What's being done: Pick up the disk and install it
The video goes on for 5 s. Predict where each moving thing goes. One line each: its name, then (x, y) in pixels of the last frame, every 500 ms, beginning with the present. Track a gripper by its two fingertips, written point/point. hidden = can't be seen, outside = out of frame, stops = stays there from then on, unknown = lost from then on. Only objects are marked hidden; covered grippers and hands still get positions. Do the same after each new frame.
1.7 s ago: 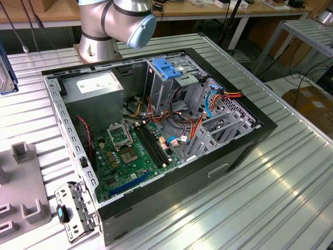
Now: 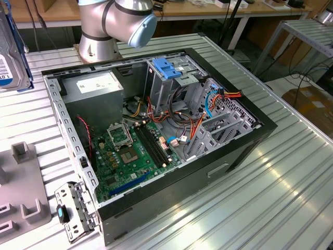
hard disk in blue caddy: (2, 56) (3, 55) (5, 54) (7, 53) (8, 53) (10, 53) (11, 53) (12, 54) (14, 54) (15, 54) (17, 55)

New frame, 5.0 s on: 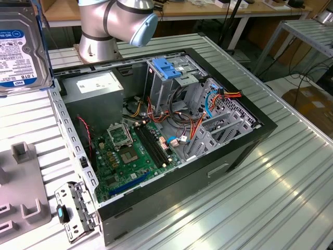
hard disk in blue caddy: (17, 55) (18, 55) (20, 56) (23, 56) (26, 57) (29, 58) (32, 58) (33, 59) (35, 59) (36, 59) (38, 59)
gripper: outside outside outside outside outside outside outside outside outside/(0, 49) (0, 38)/(2, 49) (2, 38)/(4, 50)

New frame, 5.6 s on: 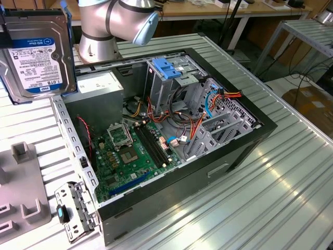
hard disk in blue caddy: (41, 60) (42, 60) (45, 61) (47, 61) (50, 62) (53, 62) (55, 63) (58, 63) (61, 63) (65, 64) (69, 64)
gripper: (5, 39)/(8, 51) (8, 40)/(10, 51) (10, 40)/(12, 52) (13, 41)/(16, 52) (16, 42)/(19, 53) (19, 42)/(22, 53) (23, 42)/(27, 54) (28, 43)/(31, 54) (32, 43)/(35, 54) (38, 43)/(42, 54) (42, 43)/(46, 55)

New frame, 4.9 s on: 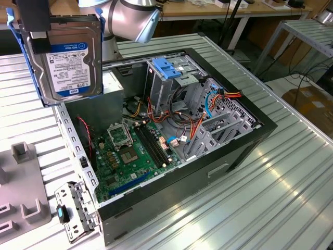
hard disk in blue caddy: (69, 64) (72, 64) (83, 63) (98, 63) (108, 62) (118, 62) (128, 61) (135, 61) (141, 60) (147, 59) (151, 59)
gripper: (41, 43)/(46, 55) (46, 43)/(50, 54) (53, 43)/(58, 54) (63, 44)/(68, 54) (98, 43)/(104, 53) (106, 42)/(112, 52) (113, 42)/(119, 52) (120, 42)/(127, 51) (126, 41)/(133, 50) (133, 41)/(140, 50) (136, 41)/(143, 50)

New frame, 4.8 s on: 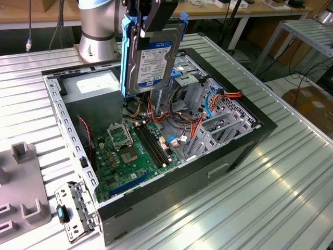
hard disk in blue caddy: (151, 59) (151, 59) (151, 59) (152, 60) (153, 61) (154, 62) (154, 63) (155, 64) (156, 65) stops
gripper: (136, 41)/(143, 50) (136, 41)/(143, 49) (136, 41)/(143, 50) (137, 41)/(144, 50) (138, 42)/(145, 51) (139, 43)/(146, 52) (140, 45)/(147, 54) (141, 45)/(148, 55) stops

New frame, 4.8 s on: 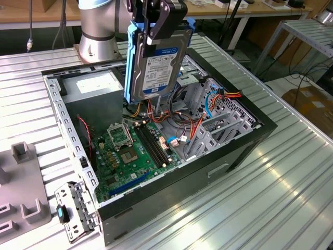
hard disk in blue caddy: (157, 66) (157, 66) (158, 67) (159, 69) (161, 70) (162, 71) (163, 73) (164, 74) (165, 75) (166, 76) (168, 78)
gripper: (142, 47)/(149, 56) (142, 47)/(150, 57) (143, 48)/(150, 57) (144, 49)/(152, 59) (145, 51)/(153, 60) (146, 52)/(154, 62) (148, 54)/(156, 64) (149, 55)/(157, 66) (151, 57)/(159, 67) (151, 58)/(160, 68) (152, 59)/(161, 69)

